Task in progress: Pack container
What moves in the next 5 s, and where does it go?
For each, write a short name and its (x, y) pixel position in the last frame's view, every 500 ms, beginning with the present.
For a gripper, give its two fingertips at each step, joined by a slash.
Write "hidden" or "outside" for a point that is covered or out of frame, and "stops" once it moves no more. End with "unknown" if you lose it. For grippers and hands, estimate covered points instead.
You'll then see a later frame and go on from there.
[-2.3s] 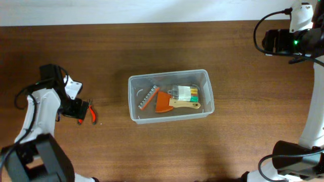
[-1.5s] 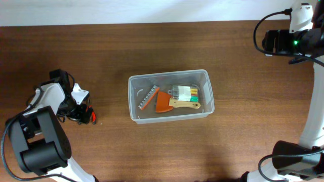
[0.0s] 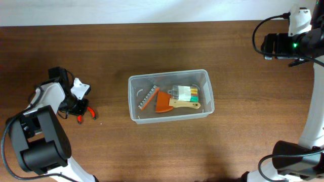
red-handled pliers: (86, 112) (90, 90) (95, 69) (153, 86) (162, 102) stops
robot's left gripper: (81, 113)/(83, 113) (81, 116)/(83, 116) (93, 67)/(95, 68) (161, 74)/(161, 76) (163, 98)/(163, 100) (154, 75)/(160, 96) (109, 9)/(132, 28) (42, 37)/(74, 41) (48, 87)/(80, 86) (46, 101)/(80, 98) (58, 117)/(88, 115)
robot's right gripper: (262, 48)/(292, 47) (262, 48)/(292, 47) (262, 45)/(293, 44) (263, 45)/(293, 44) (263, 45)/(293, 44) (265, 34)/(295, 33) (255, 6)/outside (258, 36)/(291, 28) (248, 96)/(280, 92) (242, 118)/(273, 114) (241, 122)/(270, 118)

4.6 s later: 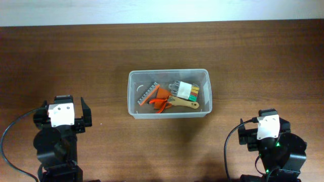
robot's left gripper: (47, 102)/(81, 99) (60, 121)/(90, 120) (65, 132)/(94, 132) (65, 133)/(94, 132) (65, 133)/(94, 132) (65, 133)/(94, 132) (65, 133)/(94, 132) (82, 118)/(112, 123) (85, 112)/(113, 115) (86, 113)/(114, 117) (82, 116)/(109, 115)
robot's right gripper: (242, 120)/(272, 115) (241, 123)/(270, 118) (239, 115)/(271, 111) (230, 109)/(257, 109) (228, 111)/(255, 110) stops

